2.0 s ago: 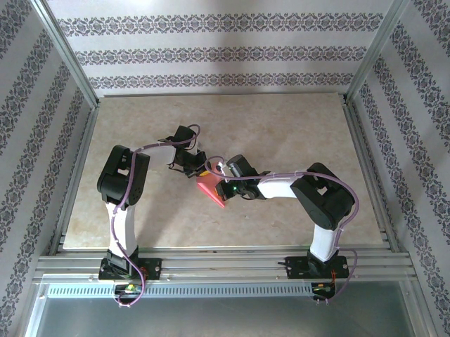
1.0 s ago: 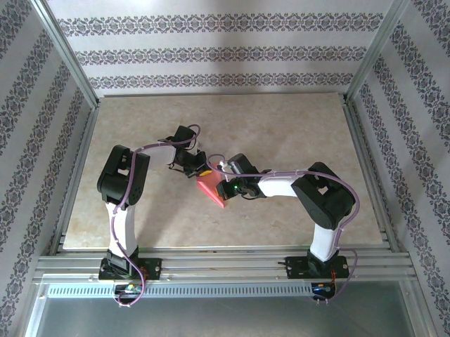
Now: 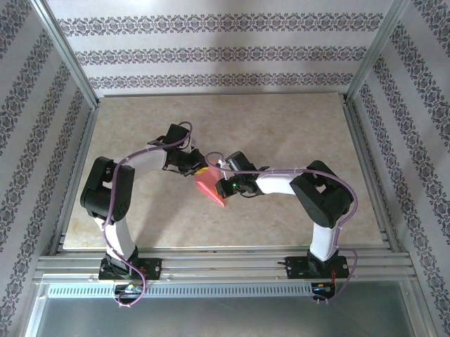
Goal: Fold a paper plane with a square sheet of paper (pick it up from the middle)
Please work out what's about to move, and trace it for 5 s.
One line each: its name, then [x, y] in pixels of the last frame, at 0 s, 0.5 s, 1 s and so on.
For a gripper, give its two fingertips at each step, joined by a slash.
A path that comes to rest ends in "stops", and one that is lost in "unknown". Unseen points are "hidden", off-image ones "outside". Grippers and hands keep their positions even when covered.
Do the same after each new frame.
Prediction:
robot's left gripper: [205, 170]/[208, 168] [204, 182]/[206, 181] [210, 185]/[211, 185] [209, 190]/[209, 189] [208, 190]/[209, 189] [207, 190]/[208, 190] stops
robot's right gripper: [218, 189]/[218, 189] [218, 189]/[218, 189] [217, 189]/[218, 189] [217, 189]/[217, 188] [217, 189]/[217, 188] [217, 188]/[217, 188] [216, 189]/[218, 188] [223, 177]/[229, 176] [211, 194]/[212, 194] [212, 198]/[213, 198] [213, 200]/[214, 200]

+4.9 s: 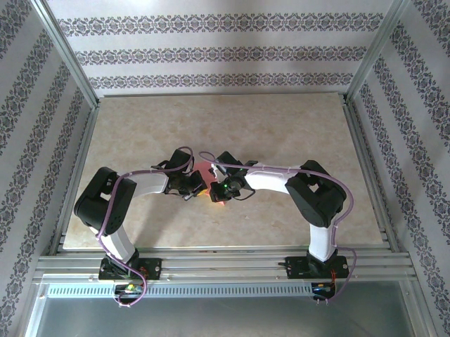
robot's left gripper: [205, 191]/[206, 190] [205, 191]/[206, 191] [206, 190]/[206, 190] [206, 190]/[206, 190] [206, 190]/[206, 190] [205, 188]/[208, 187] [215, 191]/[216, 191] [212, 192]/[213, 192] [207, 190]/[210, 189] [188, 183]/[192, 181] [186, 181]/[190, 178]

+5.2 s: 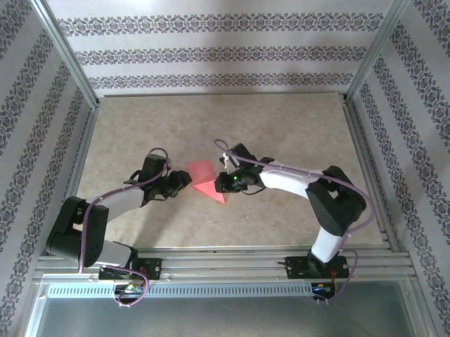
red folded paper sheet: [206, 180] [206, 180] [207, 180] [210, 178] [217, 174] [223, 171] [221, 173] [220, 175] stops
robot's left gripper: [185, 186]/[191, 181] [194, 191]/[200, 185] [200, 186]/[203, 182] [203, 182]/[204, 181] [214, 172]/[215, 171] [227, 168]/[228, 168] [221, 181]/[222, 181] stops
robot's right gripper: [217, 190]/[220, 189] [213, 183]/[217, 183] [214, 184]/[218, 184] [215, 183]/[222, 183] [232, 169]/[245, 167] [240, 174]/[254, 169] [228, 189]/[239, 185] [226, 190]/[233, 189] [227, 192]/[235, 190] stops

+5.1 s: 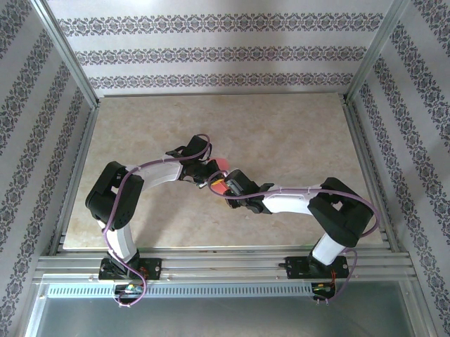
robot's left gripper: [220, 181]/[222, 180] [220, 181]/[221, 180] [219, 180]/[221, 179] [200, 172]/[208, 166] [208, 178]/[212, 174] [213, 182]/[215, 181] stops
robot's right gripper: [229, 195]/[235, 192] [231, 191]/[236, 189] [232, 190]/[233, 189] [232, 190]/[232, 190] [227, 191]/[228, 191] [226, 190]/[227, 190] [223, 188]/[231, 186] [221, 192]/[231, 188] [226, 191]/[230, 189] stops

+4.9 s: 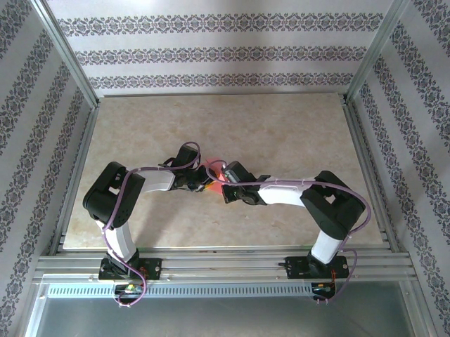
robot's left gripper: [212, 184]/[216, 180] [211, 176]/[214, 173] [209, 179]/[213, 177] [209, 182]/[212, 179] [212, 180]/[216, 178] [217, 178]/[219, 177] [216, 177]/[218, 176] [220, 176]/[221, 175] [218, 178]/[220, 177] stops

